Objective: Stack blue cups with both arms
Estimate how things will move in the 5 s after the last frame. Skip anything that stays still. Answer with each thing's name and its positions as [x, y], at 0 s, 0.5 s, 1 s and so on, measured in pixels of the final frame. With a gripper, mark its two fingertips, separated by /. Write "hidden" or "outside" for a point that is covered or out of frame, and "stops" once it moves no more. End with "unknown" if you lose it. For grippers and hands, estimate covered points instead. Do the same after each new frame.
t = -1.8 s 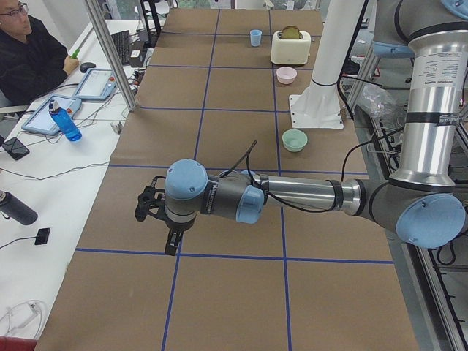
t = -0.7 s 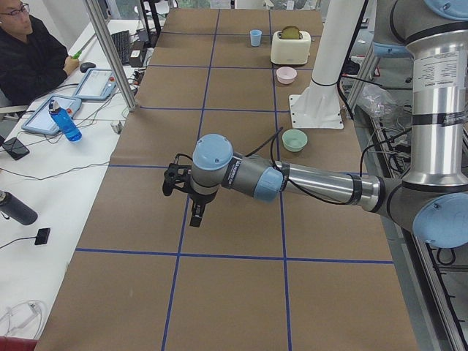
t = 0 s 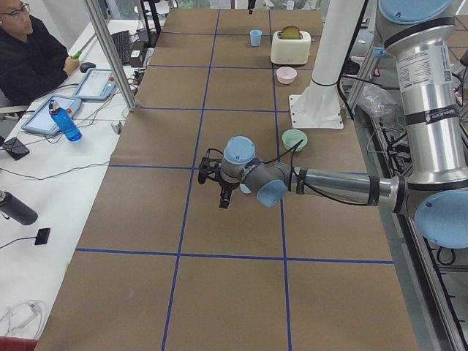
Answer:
light blue cup: [248, 182] [248, 182] [248, 182] [248, 182] [248, 183] [248, 182] [243, 163] [238, 145] [238, 125] [240, 106] [241, 99]
robot's left gripper: [222, 204]/[226, 183] [233, 195]/[237, 176] [238, 193]/[242, 174] [241, 193]/[245, 175] [243, 194]/[247, 177] [243, 192]/[245, 183] [244, 185]/[244, 184] [237, 154]/[237, 154] [236, 116]/[236, 116] [241, 104]/[241, 104] [241, 103]/[241, 103]
robot's right gripper: [252, 15]/[251, 11] [255, 20]/[253, 16] [254, 22]/[252, 18] [253, 22]/[252, 18] [253, 22]/[252, 18] [253, 22]/[252, 18] [253, 22]/[252, 18] [253, 24]/[252, 19] [252, 27]/[251, 23] [253, 32]/[252, 27] [256, 34]/[254, 29]

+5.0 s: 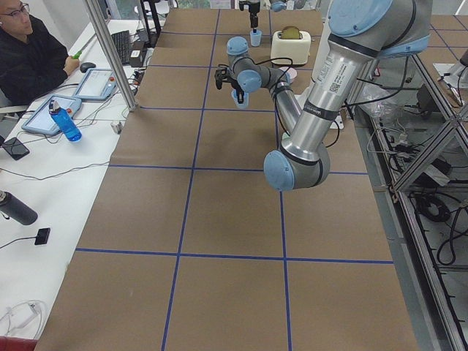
light blue cup: [255, 38] [255, 38] [254, 38] [246, 35] [235, 31] [228, 28] [220, 26] [218, 25] [218, 24] [216, 23] [213, 26]
robot's left gripper: [241, 103]/[241, 103] [241, 103]/[241, 103] [240, 103]/[240, 102] [240, 101]/[240, 101] [239, 102]/[239, 102] [237, 105]/[237, 104] [236, 106]/[236, 106] [238, 107]/[238, 107] [237, 107]/[237, 105] [237, 108]/[238, 96] [229, 102]/[230, 87]
robot's right gripper: [256, 34]/[254, 29] [257, 35]/[255, 31] [255, 35]/[255, 34] [249, 34]/[249, 33] [233, 27]/[233, 27] [223, 24]/[223, 24] [220, 21]/[220, 21] [219, 20]/[219, 20] [219, 20]/[219, 20] [218, 20]/[218, 20] [212, 18]/[212, 18]

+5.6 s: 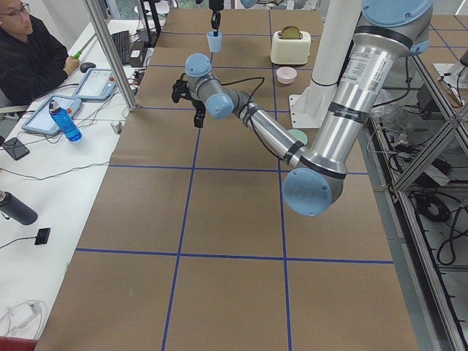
light blue cup: [214, 42] [223, 57] [229, 72] [232, 79] [234, 85] [236, 88] [238, 90] [239, 93] [239, 97] [238, 100] [238, 101]
robot's left gripper: [200, 127]/[206, 110] [181, 166]/[191, 147] [179, 190]/[189, 169] [182, 197]/[192, 176] [182, 198]/[193, 177] [182, 199]/[192, 179] stops
robot's right gripper: [216, 37]/[216, 37] [224, 52]/[224, 52] [229, 66]/[229, 66] [233, 76]/[233, 76] [234, 80]/[234, 79] [236, 82]/[236, 82] [238, 84]/[238, 84] [240, 85]/[240, 85] [240, 85]/[240, 85] [240, 86]/[241, 83] [228, 74]/[231, 65]

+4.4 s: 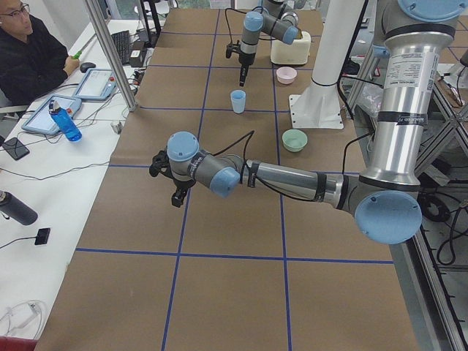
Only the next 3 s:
robot's right gripper: [240, 85]/[241, 84] [234, 80]/[236, 71] [208, 46]/[210, 38] [202, 22]/[202, 15] [207, 4]/outside [211, 2]/outside [215, 7]/[214, 1]

